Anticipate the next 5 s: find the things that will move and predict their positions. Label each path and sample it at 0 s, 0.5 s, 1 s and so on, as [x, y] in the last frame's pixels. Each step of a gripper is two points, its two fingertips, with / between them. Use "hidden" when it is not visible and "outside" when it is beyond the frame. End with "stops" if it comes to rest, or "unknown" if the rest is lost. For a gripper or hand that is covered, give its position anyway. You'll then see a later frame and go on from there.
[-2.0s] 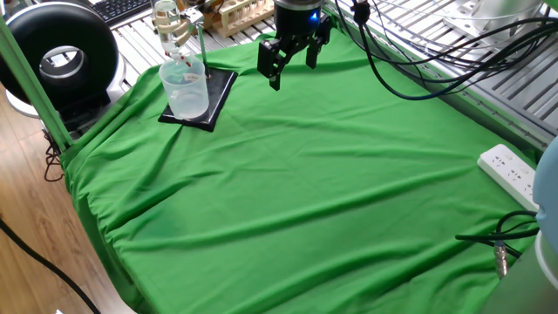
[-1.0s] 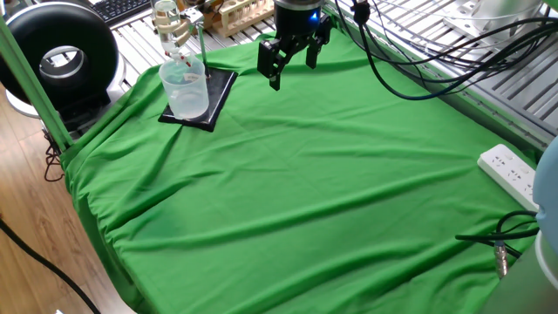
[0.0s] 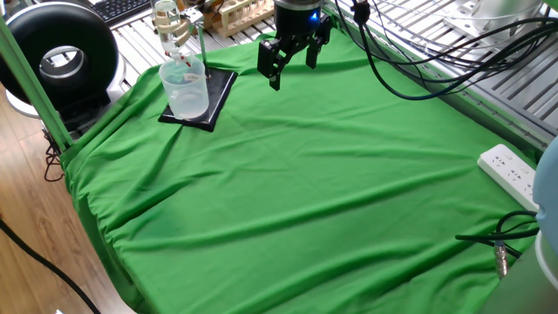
gripper: [249, 79]/[250, 79] [231, 77]/[231, 77] [223, 76]/[224, 76] [207, 72]/[208, 72] [204, 65]/[204, 64] [204, 60]/[204, 60] [204, 63]/[204, 63] [206, 67]/[206, 66] [207, 69]/[207, 69] [199, 68]/[200, 67] [196, 68]/[197, 67]

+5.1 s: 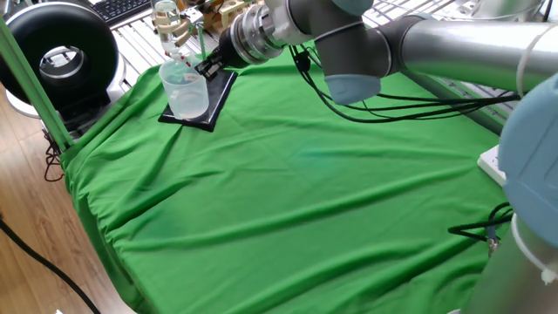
gripper: [195, 67]/[195, 67] [192, 67]/[192, 66] [189, 67]/[190, 67] [186, 67]/[186, 66] [185, 67]/[185, 66] [183, 66]/[184, 66] [183, 66]/[183, 65] [183, 66]/[183, 66] [185, 66]/[185, 66] [181, 65]/[182, 65] [179, 63]/[179, 63]

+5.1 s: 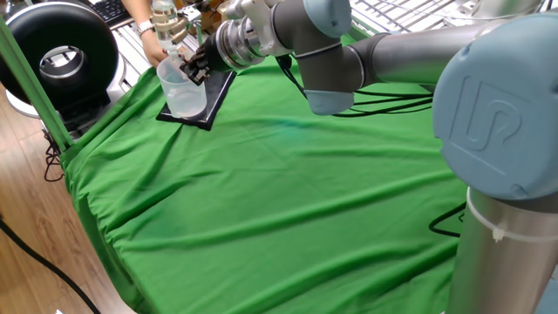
gripper: [179, 63]/[179, 63] [180, 63]/[180, 62] [180, 63]/[180, 62] [184, 63]/[185, 62] [188, 62]/[188, 62] [190, 61]/[190, 60] stops

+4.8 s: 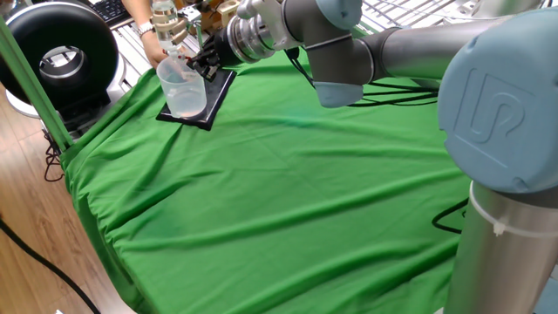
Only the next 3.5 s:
gripper: [192, 58]/[193, 57] [195, 62]/[195, 61] [201, 63]/[201, 63] [204, 62]/[204, 61] [236, 77]/[236, 76] [273, 101]/[274, 100] [292, 106]/[293, 106] [289, 103]/[289, 102]

